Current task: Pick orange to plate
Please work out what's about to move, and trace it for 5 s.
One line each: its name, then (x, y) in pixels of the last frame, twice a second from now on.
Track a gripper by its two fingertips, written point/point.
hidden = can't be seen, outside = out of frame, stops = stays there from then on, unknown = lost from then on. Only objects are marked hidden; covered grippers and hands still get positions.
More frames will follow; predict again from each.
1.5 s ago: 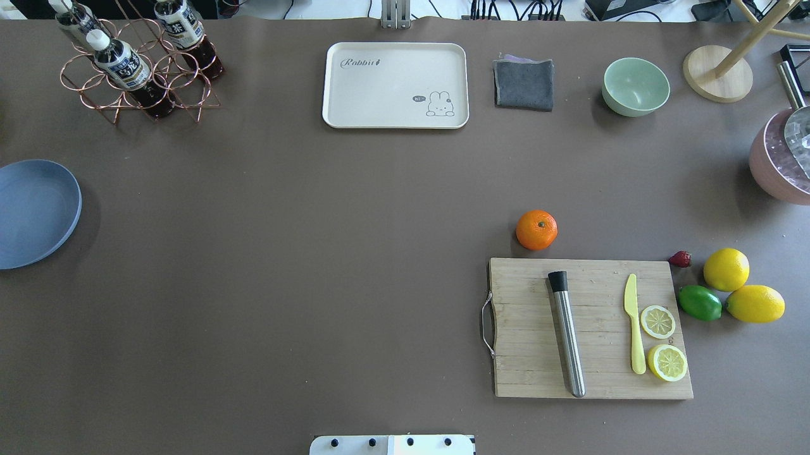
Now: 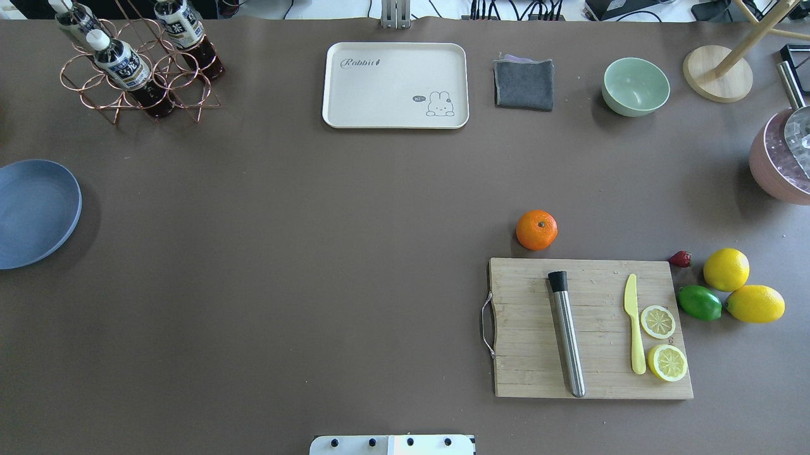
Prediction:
blue plate: (19, 214) (19, 217) (31, 211) (88, 173) (198, 163) (312, 193) (374, 221) (397, 236) (405, 242) stops
left gripper: outside outside outside (53, 157)/(52, 162) (143, 168)/(140, 173) (259, 195)/(256, 201) (325, 220)/(322, 226) (351, 236)/(347, 241) (367, 240)/(361, 248) stops
right gripper: outside outside outside outside (742, 150)/(748, 161) (683, 155)/(687, 168) (610, 166)/(613, 181) (553, 180)/(559, 196) (524, 199)/(533, 214) (516, 209)/(526, 224) (512, 211)/(523, 226)

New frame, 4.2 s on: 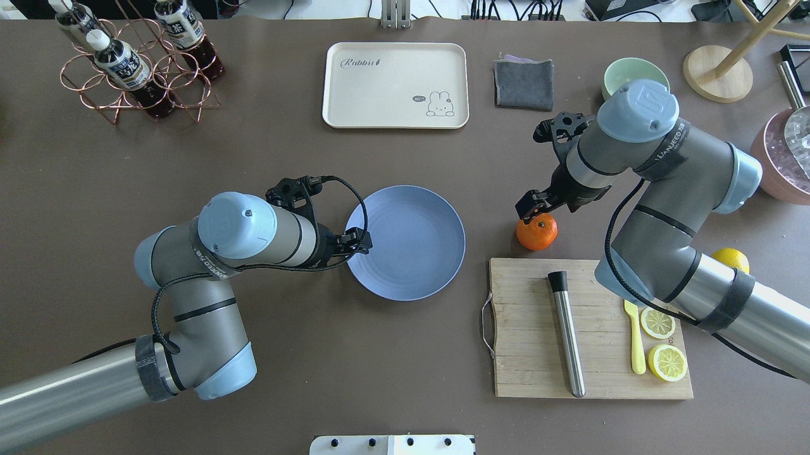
orange: (537, 230) (534, 226) (532, 223) (511, 209) (449, 222) (404, 241) stops
left gripper: (371, 239)/(364, 249) (371, 237)/(365, 248) (372, 236)/(365, 247) (362, 217)/(358, 229) (292, 177)/(291, 189) (246, 161)/(249, 175) (242, 156)/(245, 170) (239, 152)/(242, 166) outside outside outside
right gripper: (518, 209)/(528, 224) (514, 210)/(525, 225) (510, 211)/(522, 226) (487, 200)/(499, 216) (420, 213)/(435, 230) (370, 234)/(387, 246) (372, 218)/(389, 231) (407, 196)/(421, 210) (582, 148)/(591, 159) (710, 112)/(715, 123) outside

